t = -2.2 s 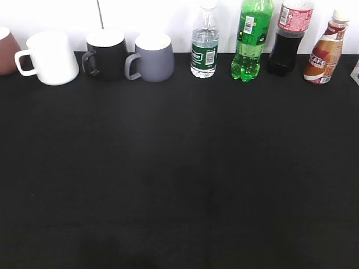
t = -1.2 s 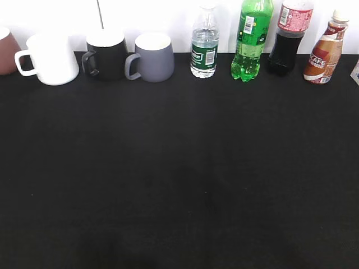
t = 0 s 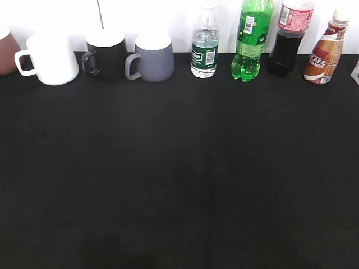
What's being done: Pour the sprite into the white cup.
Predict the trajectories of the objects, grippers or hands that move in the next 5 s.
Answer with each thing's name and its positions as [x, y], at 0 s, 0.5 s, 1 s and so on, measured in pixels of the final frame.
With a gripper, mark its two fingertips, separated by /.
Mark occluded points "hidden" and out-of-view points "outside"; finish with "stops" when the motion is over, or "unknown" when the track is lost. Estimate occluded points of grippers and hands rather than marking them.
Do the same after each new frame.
white mug: [50, 58] [50, 58] [50, 58] [50, 58] [50, 58] [50, 58] [52, 57] [61, 54] [63, 54] [64, 53] [62, 63]
robot's left gripper: outside outside outside/[7, 94] outside/[18, 83] [3, 60]/[24, 59] outside/[17, 64] [12, 61]/[30, 61] [25, 58]/[40, 59] [26, 54]/[38, 54] [38, 50]/[44, 50] [42, 57]/[45, 57]

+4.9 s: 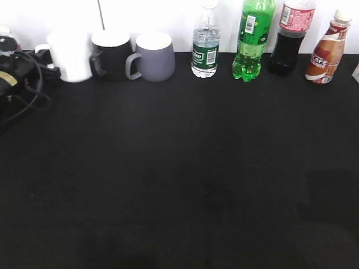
white mug: [67, 55] [46, 89] [30, 54] [31, 53] [36, 55] [39, 59] [40, 60] [41, 62] [41, 63] [42, 66] [51, 72]
green Sprite bottle: [252, 32] [252, 32] [252, 32] [252, 32] [252, 32] [252, 32] [252, 30] [253, 29] [252, 29] [247, 34] [249, 39]
robot's left gripper: [44, 53]/[47, 53] [18, 76]/[19, 76] [0, 33]/[2, 33] [3, 31]/[5, 31] [10, 27]/[12, 28] [14, 29]/[16, 30] [16, 29]/[18, 30] [19, 30]/[21, 31] [20, 31]/[21, 31] [20, 34]/[22, 35] [35, 39]/[37, 40]
robot's right gripper: outside outside [335, 121]/outside [289, 84]/[305, 81] [258, 72]/[285, 68] [242, 62]/[267, 60] [237, 48]/[261, 46] [237, 34]/[261, 32] [238, 37]/[257, 36] [238, 48]/[253, 47] [229, 56]/[242, 51]

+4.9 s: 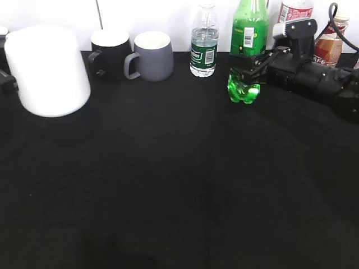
white mug: [46, 71] [74, 77] [77, 71] [106, 63] [114, 59] [114, 58] [115, 59] [116, 59] [116, 64] [117, 70] [118, 71]
green Sprite bottle: [248, 45] [254, 10] [253, 12] [233, 25] [224, 44] [216, 47] [214, 48] [212, 49] [214, 47] [216, 47] [221, 43]
robot's left gripper: [29, 39]/[30, 40] [62, 44]/[63, 45] [66, 47]/[67, 48] [111, 26]/[112, 27] [111, 25]/[112, 26] [111, 12]/[112, 13] [113, 16]/[114, 17] [119, 26]/[119, 27] [118, 25]/[119, 26] [123, 36]/[123, 37] [123, 37]/[124, 38]
robot's right gripper: [231, 61]/[245, 56] [234, 29]/[248, 20] [241, 35]/[254, 24] [218, 49]/[228, 39] [203, 74]/[216, 61] [192, 85]/[206, 69] [200, 107]/[212, 89] [205, 85]/[218, 66] [210, 86]/[221, 63] [220, 79]/[231, 55] [229, 73]/[238, 47]

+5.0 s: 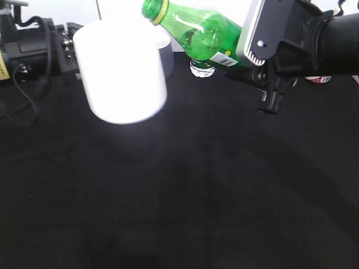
white mug: [118, 71] [132, 81] [133, 79] [133, 83] [134, 89] [135, 96] [135, 96] [135, 95] [136, 92] [130, 84] [87, 73]
green Sprite bottle: [221, 43] [212, 40] [215, 38] [216, 37] [221, 39] [224, 40] [224, 36] [223, 33] [222, 28] [217, 19] [204, 19]
robot's left gripper: [124, 37]/[125, 38] [136, 45]/[137, 45] [132, 43]/[133, 44] [132, 47]/[133, 48] [135, 51]/[136, 52] [137, 57]/[137, 58] [136, 56]/[137, 58] [137, 58]/[138, 59] [137, 53]/[138, 54] [136, 47]/[137, 48] [56, 34]/[57, 35]
robot's right gripper: [230, 72]/[238, 46] [221, 68]/[229, 42] [230, 66]/[236, 39] [230, 62]/[232, 34] [243, 54]/[242, 26] [253, 40]/[248, 14] [253, 31]/[246, 5] [253, 33]/[246, 6] [247, 34]/[244, 6] [210, 49]/[226, 29] [185, 34]/[205, 22]

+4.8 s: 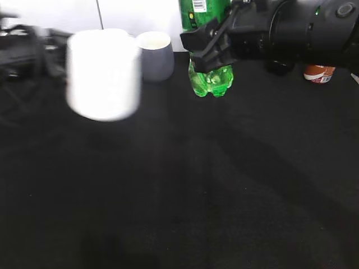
white mug: [102, 75] [58, 67] [47, 70] [49, 66] [50, 64] stops
green Sprite bottle: [206, 20] [200, 16] [198, 22] [197, 24] [207, 24] [219, 25] [231, 28] [241, 32] [251, 37] [256, 39] [257, 40]
robot's left gripper: [100, 41]/[101, 42] [28, 47]/[30, 47] [12, 66]/[14, 66] [21, 53]/[23, 53] [20, 62]/[32, 61] [7, 79]/[21, 79] outside outside outside stops
robot's right gripper: [190, 40]/[209, 28] [183, 32]/[202, 20] [181, 33]/[201, 20] [180, 40]/[199, 27] [179, 41]/[198, 28] [179, 40]/[199, 30] [213, 60]/[230, 54] [237, 56]/[254, 51] [238, 54]/[255, 49] [238, 56]/[257, 50] [238, 61]/[264, 55]

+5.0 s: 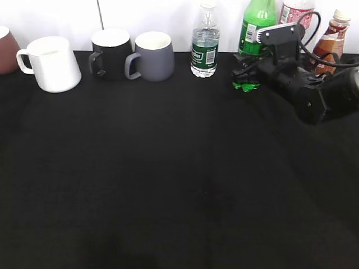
robot's right gripper: [237, 61]/[263, 54] [244, 57]/[271, 52] [248, 55]/[276, 49] [260, 81]/[267, 79] outside outside stops

